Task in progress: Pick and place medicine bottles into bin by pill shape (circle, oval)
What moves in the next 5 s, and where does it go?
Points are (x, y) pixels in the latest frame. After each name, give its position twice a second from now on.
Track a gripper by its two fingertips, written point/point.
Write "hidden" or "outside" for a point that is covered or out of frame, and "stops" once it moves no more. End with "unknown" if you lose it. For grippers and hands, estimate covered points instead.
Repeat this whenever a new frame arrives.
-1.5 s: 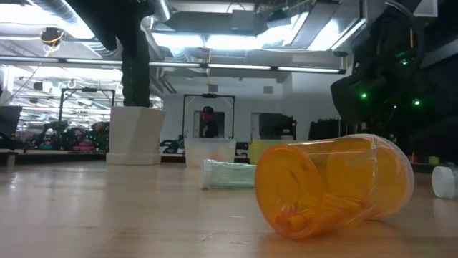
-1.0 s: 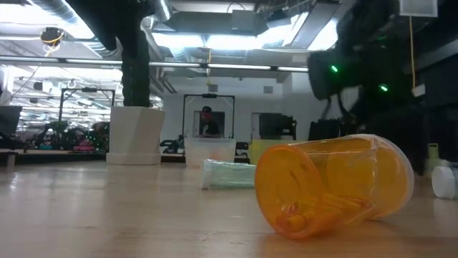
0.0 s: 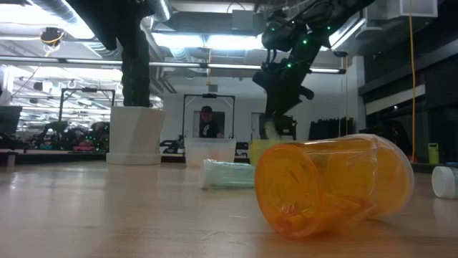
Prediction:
small pink pill bottle: hidden hidden hidden hidden hidden hidden hidden hidden (332, 129) (289, 114) hidden
robot's left gripper: (133, 57)/(111, 48) (133, 57)/(111, 48) (138, 55)/(119, 46) (140, 54)/(125, 43) (151, 48)/(138, 35) (161, 42)/(151, 25) (161, 42)/(151, 25) (162, 42)/(152, 24) stops
robot's right gripper: (266, 119)/(275, 121) (288, 114)/(296, 115) (371, 93)/(376, 94) (451, 127)/outside outside outside outside (416, 167)/(428, 168) (342, 141)/(351, 142) (274, 108)/(280, 111) (267, 112)/(275, 117)

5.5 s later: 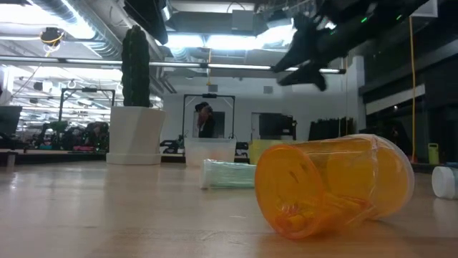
clear bottle with white cap: (451, 183) (451, 183) (451, 183) (451, 183) (445, 180) (401, 163) (301, 135) (270, 95) hidden hidden hidden
robot's left gripper: (164, 40)/(154, 23) (164, 40)/(155, 22) (165, 40)/(156, 22) (165, 40)/(156, 22) (166, 39)/(157, 20) (168, 39)/(161, 21) (170, 39)/(164, 23) (172, 38)/(165, 22) (173, 38)/(167, 23) (173, 38)/(167, 23) (182, 31)/(177, 10)
robot's right gripper: (271, 76)/(277, 88) (345, 51)/(347, 72) outside outside outside (405, 176)/(404, 175) (293, 152)/(298, 151) (260, 102)/(265, 104) (260, 109)/(269, 114) (260, 83)/(268, 93) (311, 35)/(311, 55)

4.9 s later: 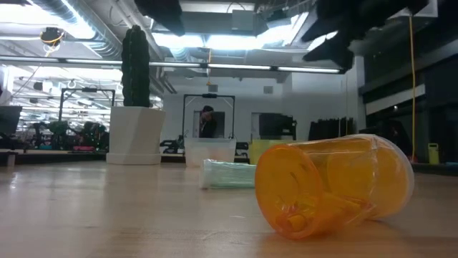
pale green pill bottle: (232, 175) (232, 175) (232, 175) (232, 175) (234, 170) (240, 137) (269, 96) (276, 112) hidden hidden hidden
robot's left gripper: (180, 32)/(175, 13) (180, 58)/(173, 42) (159, 9)/outside (150, 6)/outside (149, 7)/outside (149, 8)/outside (148, 9)/outside (149, 9)/outside (151, 9)/outside outside (254, 25)/outside
robot's right gripper: (298, 47)/(301, 64) (354, 4)/(346, 31) (286, 47)/(274, 70) (232, 170)/(228, 166) (235, 191)/(232, 183) (231, 150)/(234, 146) (272, 101)/(276, 97) (279, 121)/(285, 117) (293, 115)/(299, 114) (349, 49)/(352, 57) (395, 34)/(386, 56)

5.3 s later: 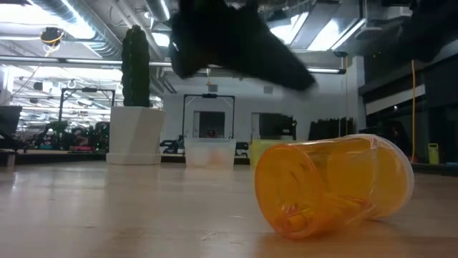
large orange pill bottle: (333, 186) (333, 186) (325, 180) (285, 128) (234, 77) (215, 107) (210, 136) (208, 148) stops
robot's left gripper: (306, 67)/outside (296, 109)/(355, 72) (282, 188)/(338, 196) (284, 149)/(299, 148) (234, 76)/(239, 77) (210, 102)/(218, 101) (191, 81)/(198, 78) outside (116, 14)/outside (122, 25)/outside (122, 46)/(101, 22)
robot's right gripper: (404, 47)/(394, 68) (396, 41)/(388, 63) (396, 43)/(388, 64) (391, 44)/(384, 64) (385, 47)/(379, 64) (384, 46)/(378, 64) (384, 44)/(378, 62) outside/(353, 20) outside outside/(386, 20) (394, 48)/(377, 64)

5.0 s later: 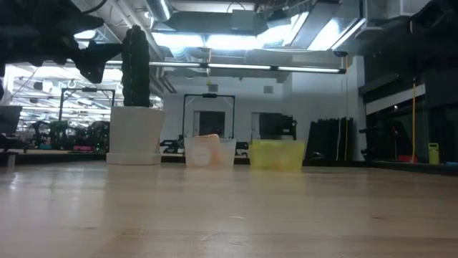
robot's left gripper: (122, 46)/(101, 22) (128, 59)/(116, 39) stops

